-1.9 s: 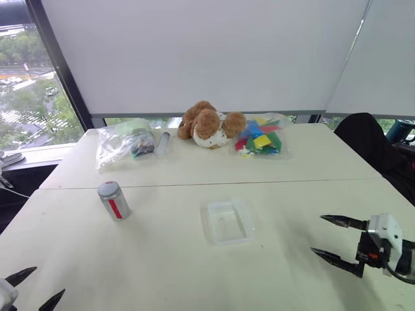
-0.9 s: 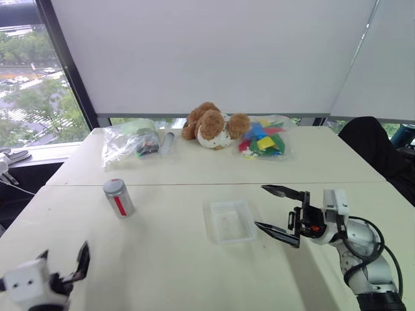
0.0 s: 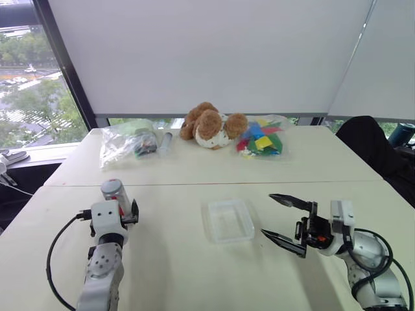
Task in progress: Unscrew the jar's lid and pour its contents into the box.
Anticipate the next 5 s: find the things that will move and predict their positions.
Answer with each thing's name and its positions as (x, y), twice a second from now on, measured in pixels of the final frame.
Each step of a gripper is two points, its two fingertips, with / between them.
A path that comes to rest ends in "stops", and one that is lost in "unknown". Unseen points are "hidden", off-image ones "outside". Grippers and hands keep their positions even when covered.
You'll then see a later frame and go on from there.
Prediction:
silver jar with red stripe: (117, 200) (121, 194) (125, 189) (175, 204) (195, 210) (205, 219) (209, 222) (202, 210) (202, 209) (204, 211) (204, 213)
gray lid with red mark: (112, 187) (115, 182) (119, 177) (172, 189) (193, 194) (205, 204) (210, 207) (201, 194) (202, 193) (203, 195) (204, 198)
left gripper: (103, 201)/(134, 199) (108, 191)/(135, 190) (113, 181)/(135, 182) (173, 190)/(185, 206) (196, 194)/(204, 215) (208, 203)/(215, 226) (212, 204)/(218, 231) (203, 195)/(210, 217) (204, 193)/(212, 214) (205, 195)/(214, 216) (206, 198)/(213, 219)
right gripper: (268, 195)/(261, 229) (268, 194)/(260, 228) (267, 193)/(259, 226) (206, 177)/(200, 209) (187, 175)/(179, 205) (188, 189)/(190, 215) (194, 187)/(212, 225) (194, 178)/(198, 213) (188, 173)/(184, 205) (195, 172)/(195, 205) (217, 169)/(217, 197)

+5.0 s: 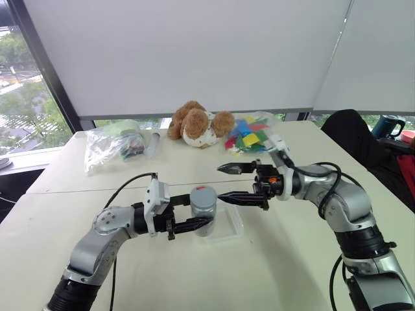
silver jar with red stripe: (204, 213) (205, 214) (205, 214) (205, 214) (206, 215) (204, 215) (198, 214) (188, 204) (183, 192) (189, 181) (203, 174)
gray lid with red mark: (204, 198) (205, 198) (204, 197) (205, 198) (205, 199) (212, 196) (244, 180) (287, 199) (305, 215) (311, 219) (313, 220)
left gripper: (206, 198)/(213, 219) (207, 199)/(215, 221) (207, 198)/(215, 220) (207, 199)/(215, 220) (207, 200)/(216, 221) (206, 200)/(214, 221) (201, 200)/(209, 220) (189, 190)/(198, 209) (183, 180)/(192, 196) (191, 171)/(194, 183) (210, 168)/(204, 178)
right gripper: (217, 169)/(217, 197) (189, 180)/(188, 213) (193, 180)/(194, 211) (206, 181)/(207, 210) (204, 183)/(205, 212) (198, 184)/(200, 210) (234, 170)/(233, 186) (289, 182)/(278, 195) (319, 187)/(302, 202) (300, 196)/(287, 218) (284, 204)/(273, 229)

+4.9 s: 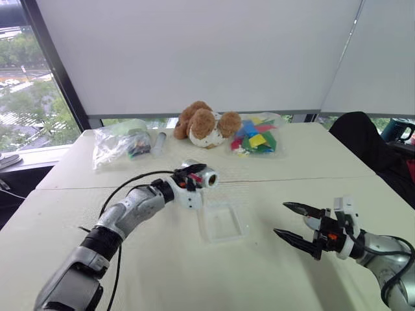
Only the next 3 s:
silver jar with red stripe: (200, 174) (215, 175) (209, 179) (165, 191) (93, 213) (77, 222) (77, 224)
small brown nut: hidden (223, 225) (220, 231) (218, 236) stops
left gripper: (206, 165)/(201, 178) (225, 177)/(217, 178) (217, 176)/(212, 185) (164, 183)/(172, 194) (82, 204)/(103, 205) (64, 214)/(92, 213) (61, 228)/(92, 227)
right gripper: (283, 203)/(273, 229) (287, 205)/(275, 229) (286, 199)/(273, 224) (281, 194)/(270, 221) (272, 195)/(264, 226) (265, 198)/(258, 230) (273, 199)/(266, 230)

